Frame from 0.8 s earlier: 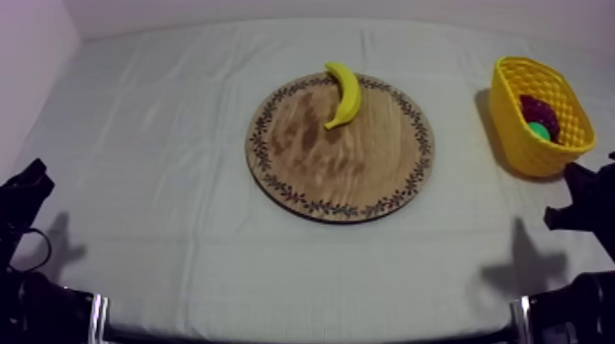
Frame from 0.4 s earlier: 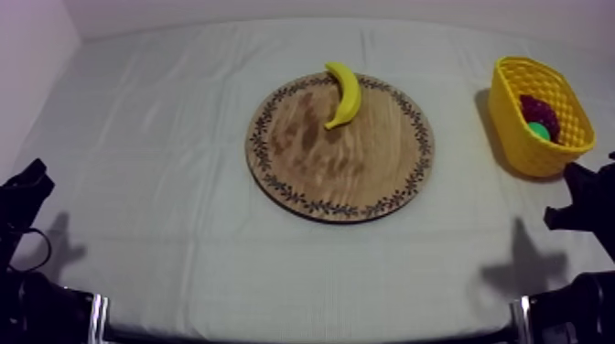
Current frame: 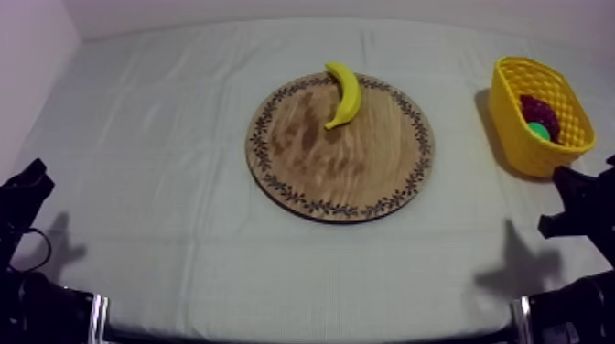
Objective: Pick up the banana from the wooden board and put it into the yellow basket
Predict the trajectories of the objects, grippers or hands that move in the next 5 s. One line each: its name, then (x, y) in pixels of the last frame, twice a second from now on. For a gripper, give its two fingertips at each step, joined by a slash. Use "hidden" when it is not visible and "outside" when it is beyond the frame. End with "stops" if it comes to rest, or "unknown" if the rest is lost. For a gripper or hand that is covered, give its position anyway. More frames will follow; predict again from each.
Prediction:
robot's right gripper: (564, 171)/(564, 171) (547, 169)/(548, 169) (551, 101)/(552, 101) outside outside outside outside (339, 53)/(400, 43) (319, 91)/(374, 78) (319, 96)/(370, 85) (336, 92)/(365, 87)

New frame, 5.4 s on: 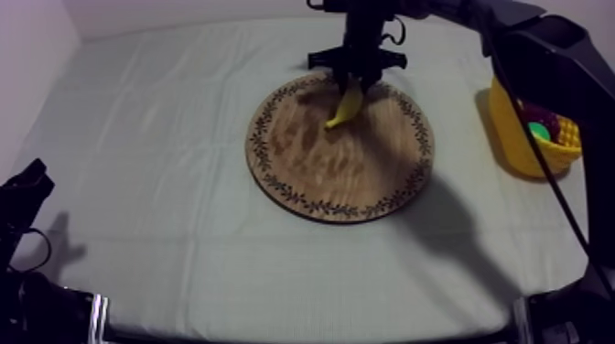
yellow banana: (349, 94) (366, 61) (398, 25) (461, 18) (534, 42) (575, 69) (573, 87) (555, 101) (537, 115) (529, 121) (529, 121)
robot's right gripper: (340, 89)/(361, 85) (354, 63)/(377, 58) (382, 7)/(408, 4) outside (527, 28)/(550, 28) (580, 67)/(601, 69) (560, 75)/(581, 77) (538, 97)/(561, 99) (520, 93)/(567, 97) (546, 75)/(594, 83) (582, 98)/(612, 103)

